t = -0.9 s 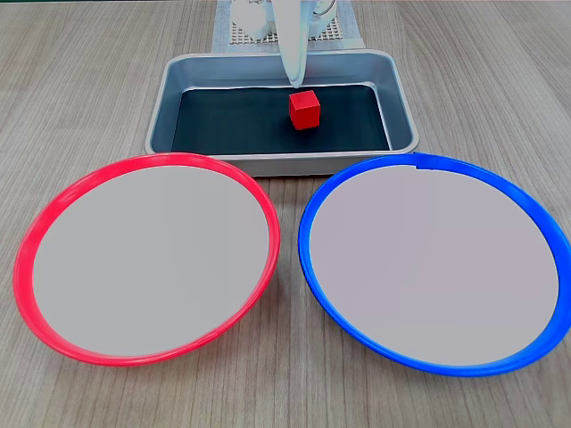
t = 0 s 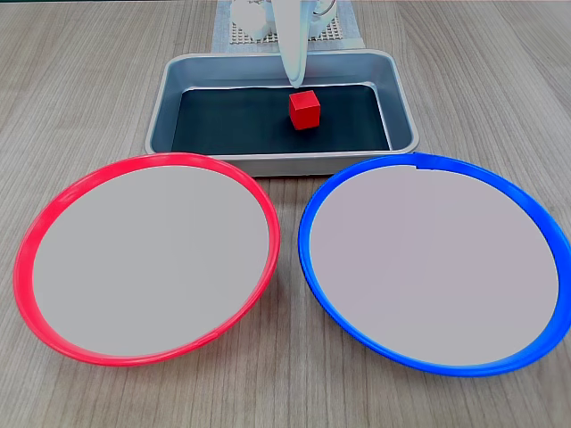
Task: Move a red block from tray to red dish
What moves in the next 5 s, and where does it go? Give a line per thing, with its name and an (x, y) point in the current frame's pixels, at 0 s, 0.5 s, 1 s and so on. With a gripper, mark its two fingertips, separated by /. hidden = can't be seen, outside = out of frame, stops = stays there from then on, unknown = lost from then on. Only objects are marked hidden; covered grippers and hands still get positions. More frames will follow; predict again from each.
red block: (304, 110) (304, 110) (304, 110) (304, 110) (304, 110) (303, 111) (301, 111) (291, 114) (285, 89) (136, 230) (141, 249)
white robot gripper: (295, 87)/(297, 84) (294, 88)/(295, 85) outside (273, 65)/(320, 64) (261, 102)/(315, 95) (271, 105)/(322, 95) (276, 118)/(319, 109) (273, 121)/(305, 113) (262, 96)/(308, 98) (120, 225)/(160, 238) (143, 167)/(173, 174)

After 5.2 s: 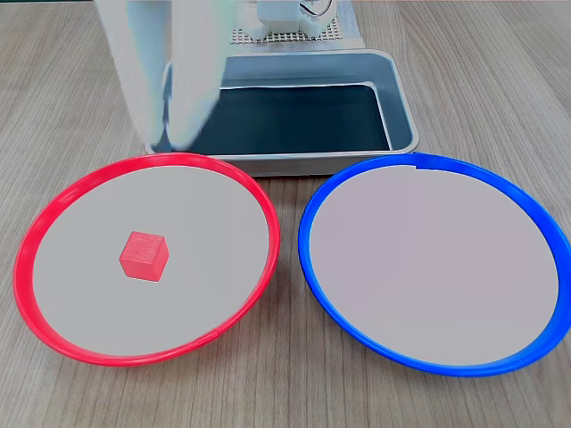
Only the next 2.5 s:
white robot gripper: (153, 144)/(178, 148) (304, 38)/(306, 34) (306, 75)/(308, 71) (304, 86)/(305, 82) stops

